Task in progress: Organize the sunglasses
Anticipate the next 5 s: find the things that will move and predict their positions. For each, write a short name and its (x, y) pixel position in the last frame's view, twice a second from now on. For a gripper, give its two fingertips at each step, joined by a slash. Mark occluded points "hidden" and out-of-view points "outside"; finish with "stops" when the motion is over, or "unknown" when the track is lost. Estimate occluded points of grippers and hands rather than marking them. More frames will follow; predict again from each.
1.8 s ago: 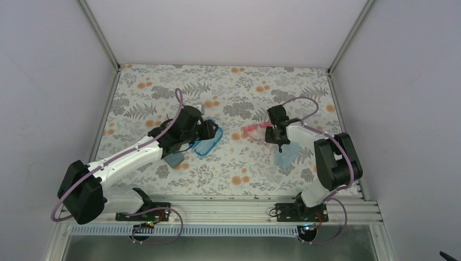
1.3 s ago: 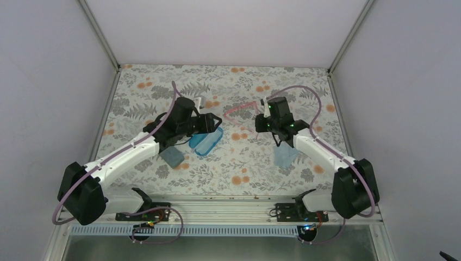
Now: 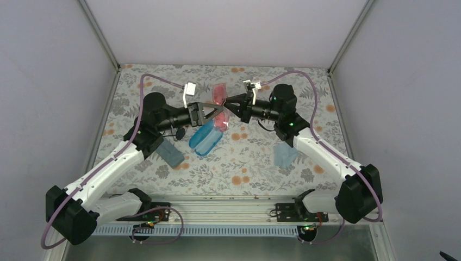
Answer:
pink sunglasses: (220, 107) (222, 111) (223, 113) (224, 114) (223, 116) (223, 116) (224, 117) (224, 119) (224, 121) stops
robot's left gripper: (219, 108)/(222, 108) (218, 107)/(219, 108) (216, 105)/(216, 105) (218, 106)/(218, 107) (219, 110)/(219, 110) (217, 109)/(217, 110) (217, 110)/(217, 111) (219, 113)/(219, 114) (219, 117)/(219, 118) (217, 115)/(217, 116) (216, 114)/(216, 114)
robot's right gripper: (222, 102)/(222, 102) (220, 106)/(220, 105) (221, 108)/(221, 107) (222, 110)/(224, 104) (233, 106)/(239, 100) (227, 129)/(230, 121) (224, 131)/(227, 122) (222, 128)/(226, 118) (229, 102)/(234, 99) (220, 122)/(221, 116) (229, 124)/(232, 120)

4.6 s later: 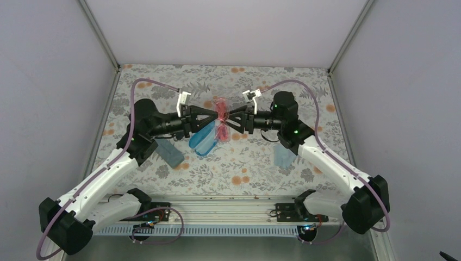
pink sunglasses: (222, 120) (220, 122) (223, 123) (222, 121) (220, 126) (218, 130) (215, 135) (213, 138) stops
robot's left gripper: (217, 114)/(217, 114) (216, 115)/(216, 115) (218, 117)/(218, 117) (215, 114)/(218, 118) (191, 121)/(206, 121) (189, 134)/(205, 133) (195, 140)/(208, 138) stops
robot's right gripper: (222, 120)/(225, 115) (228, 127)/(231, 123) (226, 129)/(227, 126) (226, 127)/(226, 126) (232, 132)/(232, 132) (220, 141)/(221, 141) (216, 137)/(216, 138) (213, 139)/(213, 140) (211, 140)/(213, 141) (211, 137)/(218, 142) (217, 142)/(219, 143)

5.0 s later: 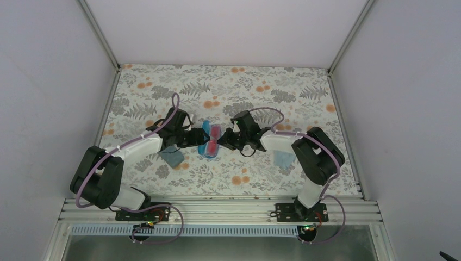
robot's right gripper: (217, 142)/(219, 143) (217, 144)/(217, 144) (221, 131)/(226, 133) (222, 125)/(224, 126) (219, 124)/(224, 126) (218, 126)/(219, 127) (216, 128)/(217, 129) (216, 129)/(218, 130) (219, 124)/(224, 126) (221, 138)/(225, 139) (221, 141)/(225, 142)

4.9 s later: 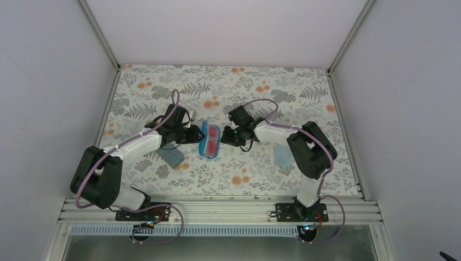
translucent blue glasses case: (210, 140) (209, 140) (209, 141) (208, 141) (211, 141) (211, 141) (212, 139) (215, 138) (219, 137) (219, 140) (217, 142)
robot's left gripper: (199, 137)/(204, 136) (202, 137)/(207, 136) (205, 140)/(213, 138) (206, 139)/(213, 138) (204, 141)/(211, 141) (205, 141)/(212, 141) (207, 139)/(213, 139) (210, 137)/(217, 137) (215, 134)/(221, 136) (214, 138)/(223, 141) (210, 141)/(222, 143)
robot's right gripper: (221, 141)/(225, 142) (219, 143)/(222, 143) (218, 143)/(220, 144) (216, 143)/(219, 143) (216, 134)/(222, 137) (216, 139)/(220, 140) (217, 138)/(220, 140) (220, 128)/(226, 132) (230, 124)/(238, 127) (227, 129)/(235, 131) (226, 129)/(234, 132)

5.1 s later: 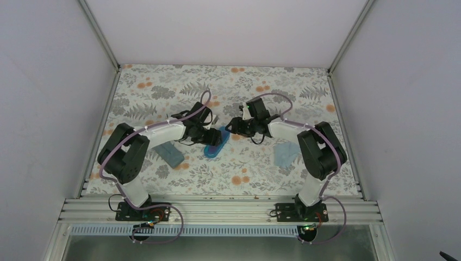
pink sunglasses: (217, 142) (217, 142) hidden hidden hidden hidden hidden (250, 107) stops
translucent blue glasses case: (217, 142) (217, 142) (218, 141) (218, 141) (223, 135) (230, 127) (242, 115) (250, 107) stops
robot's left gripper: (209, 140)/(222, 142) (207, 137)/(225, 143) (204, 151)/(222, 159) (204, 160)/(214, 163) (207, 153)/(217, 156) (216, 142)/(225, 145) (234, 126)/(243, 129) (243, 119)/(252, 122) (218, 109)/(233, 113) (159, 90)/(183, 88) (143, 96)/(168, 91)
robot's right gripper: (226, 128)/(234, 131) (235, 125)/(244, 128) (245, 129)/(255, 133) (246, 129)/(256, 134) (247, 129)/(256, 133) (255, 129)/(264, 134) (261, 130)/(270, 136) (264, 129)/(274, 135) (260, 127)/(271, 132) (200, 142)/(216, 138) (165, 163)/(182, 149)

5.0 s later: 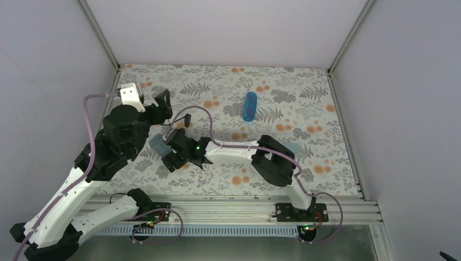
grey rectangular glasses case: (166, 151) (167, 151) (173, 148) (205, 132) (231, 147) (231, 149) (227, 148) (217, 146) (216, 145) (217, 145) (218, 151)
robot's left gripper: (143, 96)/(168, 91) (148, 96)/(174, 92) (148, 94)/(174, 90) (157, 95)/(184, 93) (177, 112)/(201, 112) (178, 112)/(202, 112) (182, 118)/(205, 119) (175, 116)/(199, 116) (175, 123)/(197, 122) (183, 140)/(201, 138) (183, 138)/(200, 134)
robot's right gripper: (165, 163)/(182, 149) (164, 163)/(178, 149) (172, 163)/(184, 152) (206, 139)/(222, 135) (226, 155)/(242, 154) (227, 149)/(245, 149) (242, 157)/(256, 156) (216, 153)/(231, 150) (223, 129)/(239, 127) (225, 133)/(240, 129) (223, 143)/(240, 136)

